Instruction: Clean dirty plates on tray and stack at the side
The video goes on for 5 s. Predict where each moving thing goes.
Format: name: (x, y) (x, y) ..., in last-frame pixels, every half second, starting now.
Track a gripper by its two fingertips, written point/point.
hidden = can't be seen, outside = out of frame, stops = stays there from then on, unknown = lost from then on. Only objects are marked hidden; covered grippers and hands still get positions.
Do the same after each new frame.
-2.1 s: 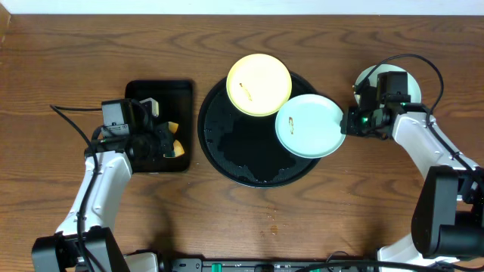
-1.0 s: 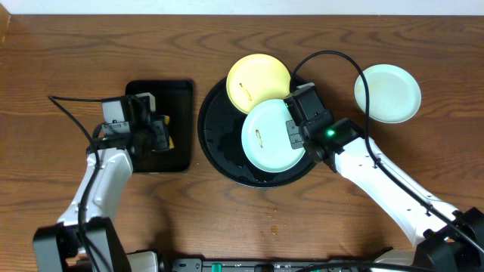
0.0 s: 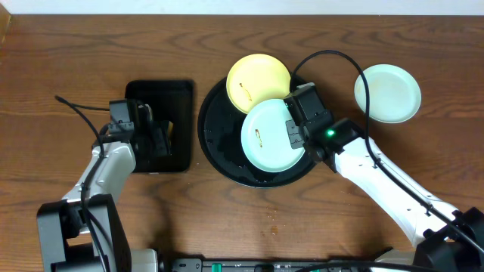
stained pale green plate: (275, 135) (275, 135) (275, 135) (274, 135) (273, 135) (272, 137) (270, 142) (268, 148) stops
robot's left gripper: (148, 145)/(168, 141) (153, 146)/(165, 143) (144, 128)/(166, 124) (148, 129)/(169, 124) (145, 139)/(169, 134) (146, 141)/(170, 136) stops
robot's right gripper: (305, 123)/(305, 123) (305, 123)/(305, 123) (305, 123)/(305, 123) (305, 123)/(305, 123) (305, 123)/(305, 123) (301, 129)/(301, 129) (295, 135)/(303, 134) (299, 135)/(307, 135) (298, 141)/(304, 140) (298, 145)/(298, 145) (298, 144)/(298, 144)

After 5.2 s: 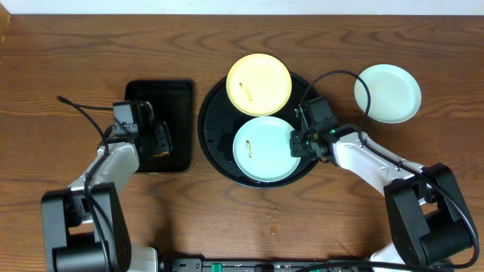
yellow sponge: (159, 139) (156, 134) (148, 115) (148, 111) (154, 110) (155, 109) (152, 100) (151, 95) (154, 100) (157, 104) (201, 110)
robot's left gripper: (149, 141)/(169, 136) (157, 135)/(159, 135) (147, 114)/(149, 114) (150, 111)/(151, 111) (155, 108)/(157, 108) (154, 107)/(156, 106) (155, 109)/(157, 109) (150, 90)/(152, 90) (150, 82)/(152, 82) (156, 102)/(158, 101) (215, 106)/(217, 106)

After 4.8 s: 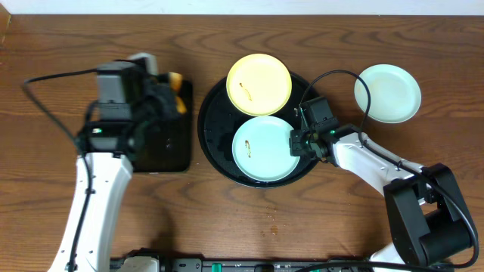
yellow sponge: (171, 94) (245, 133) (253, 150) (254, 151) (253, 153) (253, 153) (253, 154) (254, 154) (254, 154) (254, 152) (254, 150)
robot's left gripper: (179, 94)/(181, 94) (248, 133)/(249, 133) (253, 146)/(267, 150) (243, 151)/(266, 158) (244, 156)/(260, 163) (249, 159)/(255, 162) (250, 161)/(253, 163) (249, 161)/(253, 162) (249, 157)/(253, 159) (248, 154)/(251, 155) (248, 149)/(251, 150)

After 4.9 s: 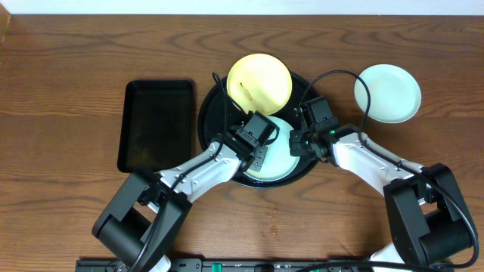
stained pale green plate: (266, 149) (266, 149) (266, 149) (266, 147) (265, 147) (265, 147) (265, 147) (266, 147) (270, 130) (273, 115) (270, 113)
yellow sponge: (253, 151) (256, 147) (253, 144) (253, 137) (235, 134) (205, 132) (175, 130) (170, 129) stops
robot's left gripper: (247, 151)/(251, 153) (248, 143)/(251, 145) (247, 138)/(250, 139) (249, 128)/(252, 129) (242, 102)/(244, 103) (180, 123)/(182, 123) (161, 143)/(179, 140) (154, 141)/(180, 137) stops
robot's right gripper: (297, 143)/(297, 143) (297, 143)/(297, 143) (297, 143)/(297, 143) (297, 142)/(297, 142) (297, 142)/(297, 142) (297, 142)/(297, 142) (289, 143)/(304, 142) (295, 142)/(303, 142) (300, 142)/(300, 142) (298, 97)/(298, 97) (286, 93)/(286, 93)

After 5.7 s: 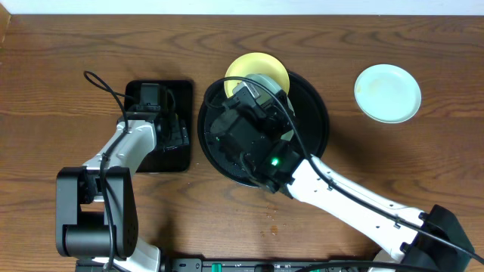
stained pale green plate: (266, 110) (295, 94) (344, 87) (383, 86) (386, 85) (389, 85) (409, 87) (402, 90) (396, 92) stops
yellow plate: (256, 83) (256, 83) (256, 83) (256, 83) (256, 83) (256, 83) (256, 83) (256, 83) (256, 83) (259, 91) (262, 103)
robot's right gripper: (282, 94)/(282, 94) (304, 86)/(304, 86) (397, 78)/(397, 78) (417, 95)/(417, 95) (421, 91)/(421, 91) (425, 90)/(425, 90) (445, 93)/(445, 93) (430, 89)/(447, 100) (361, 78)/(381, 79) (278, 68)/(299, 59) (286, 87)/(286, 87)

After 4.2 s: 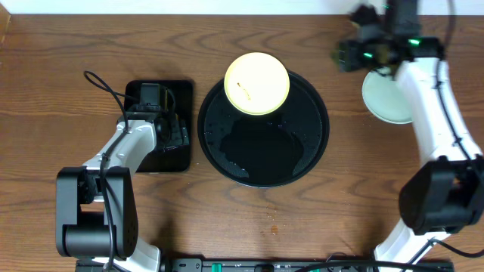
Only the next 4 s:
yellow plate: (256, 83) (260, 95) (264, 108) (268, 120) (267, 120) (265, 118) (266, 118) (268, 120) (269, 124)
robot's right gripper: (323, 53)/(345, 47) (277, 82)/(294, 77) (287, 92)/(287, 92) (298, 125)/(301, 125) (284, 123)/(299, 120) (292, 104)/(299, 101) (293, 106)/(293, 106) (299, 112)/(299, 112) (299, 122)/(304, 122)

